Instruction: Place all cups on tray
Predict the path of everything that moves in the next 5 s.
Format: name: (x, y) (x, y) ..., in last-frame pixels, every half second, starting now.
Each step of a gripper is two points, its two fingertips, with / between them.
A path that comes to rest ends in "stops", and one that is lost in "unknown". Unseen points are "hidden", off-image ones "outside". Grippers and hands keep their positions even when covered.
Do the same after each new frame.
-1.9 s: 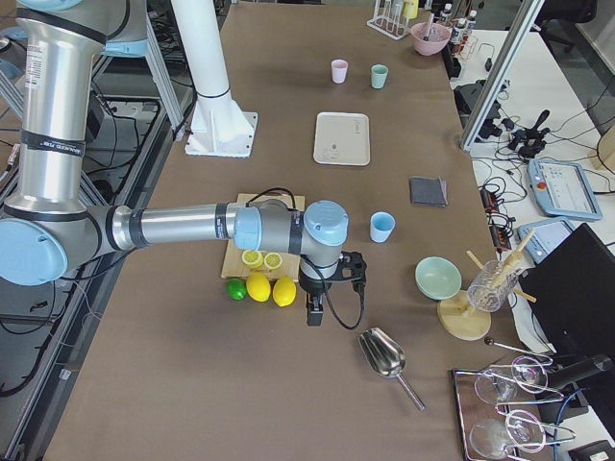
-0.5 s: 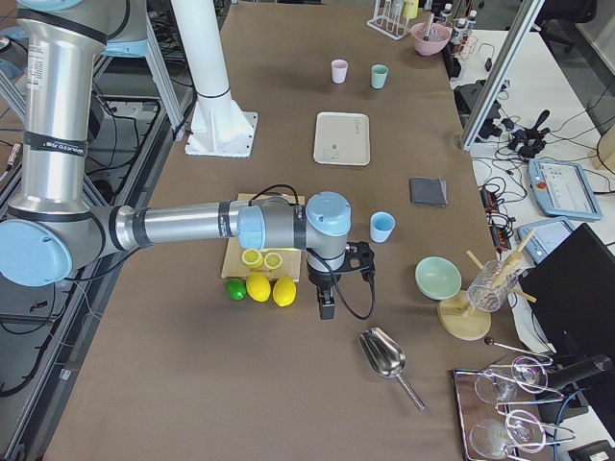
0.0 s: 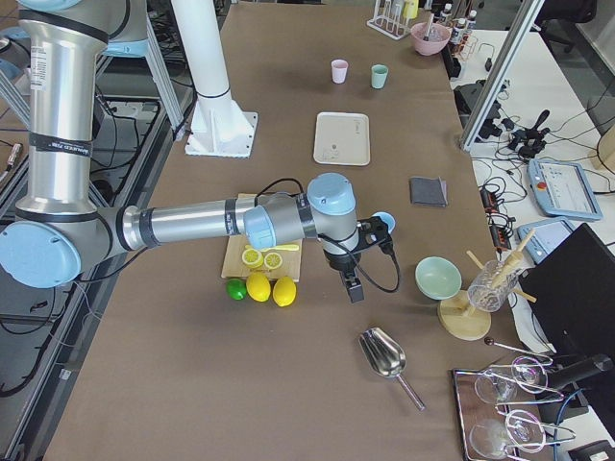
pink cup: (339, 71) (339, 71) (339, 71) (339, 71) (340, 71) (341, 72) (340, 76) (336, 91) (331, 106) (330, 110) (329, 112)
robot's left gripper: outside outside outside (344, 23)/(343, 27) (340, 50)/(339, 56) (339, 62)/(339, 66) (342, 66)/(342, 66) (345, 81)/(345, 81) (332, 99)/(332, 99) (329, 103)/(328, 104) (333, 91)/(331, 100)
robot's right gripper: (346, 268)/(358, 297) (364, 245)/(379, 271) (371, 213)/(381, 237) (365, 199)/(370, 222) (365, 197)/(370, 219) (365, 197)/(370, 219) (365, 197)/(370, 219) (365, 199)/(370, 221) (365, 199)/(370, 222) (365, 199)/(370, 222) (376, 197)/(381, 218)

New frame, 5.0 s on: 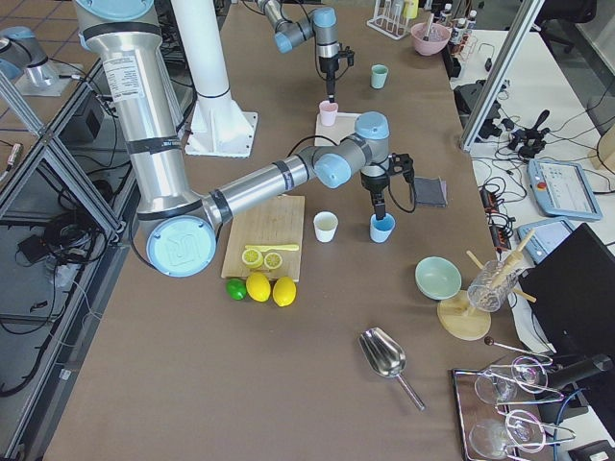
blue cup: (381, 227) (381, 226) (381, 226) (379, 217) (373, 184) (367, 152) (360, 148) stops
robot's left gripper: (333, 90)/(332, 99) (343, 77)/(341, 85) (345, 75)/(342, 84) (346, 75)/(344, 83) (359, 58)/(356, 66) (372, 47)/(368, 57) (373, 47)/(369, 56) (374, 48)/(370, 58) (377, 52)/(373, 62) (377, 60)/(375, 66) (377, 66)/(377, 67)
robot's right gripper: (377, 197)/(383, 219) (382, 211)/(387, 231) (382, 230)/(384, 240) (382, 227)/(382, 228) (384, 189)/(384, 190) (369, 153)/(369, 154) (355, 151)/(355, 151) (359, 137)/(358, 148) (366, 126)/(365, 145) (366, 135)/(367, 155) (365, 152)/(368, 174)

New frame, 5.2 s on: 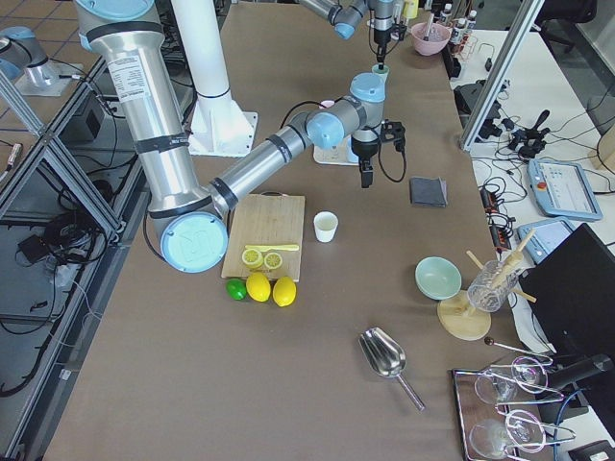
green cup: (380, 76) (376, 85) (365, 99) (357, 110) stops
cream cup: (326, 227) (326, 227) (326, 227) (326, 227) (326, 227) (326, 227) (326, 227) (329, 220) (336, 204) (336, 182) (331, 154)
robot's left gripper: (379, 67)/(379, 67) (375, 75)/(375, 75) (361, 92)/(361, 92) (356, 101)/(356, 101) (360, 92)/(360, 98) (374, 68)/(373, 77) (375, 65)/(374, 75) (376, 65)/(375, 75) (382, 54)/(380, 64) (388, 26)/(385, 35) (390, 11)/(385, 21)
robot's right gripper: (361, 163)/(365, 185) (342, 200)/(344, 224) (335, 215)/(336, 239) (334, 216)/(335, 240) (332, 216)/(333, 239) (327, 221)/(327, 239) (324, 226)/(324, 238) (326, 227)/(326, 229) (339, 201)/(339, 202) (340, 160)/(340, 161) (329, 147)/(329, 148)

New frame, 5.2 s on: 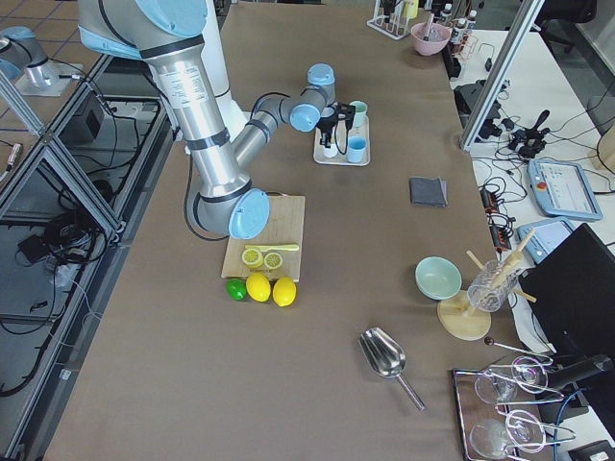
robot's left gripper: (390, 10)/(385, 20) (388, 10)/(383, 20) (379, 1)/(375, 9) outside/(350, 5) outside/(338, 3) outside outside stops
robot's right gripper: (327, 146)/(327, 146) (327, 143)/(326, 147) (341, 134)/(339, 152) (363, 149)/(365, 169) (381, 175)/(389, 197) (364, 236)/(372, 263) (336, 312)/(342, 346) (326, 322)/(331, 357) (321, 306)/(324, 340) stops

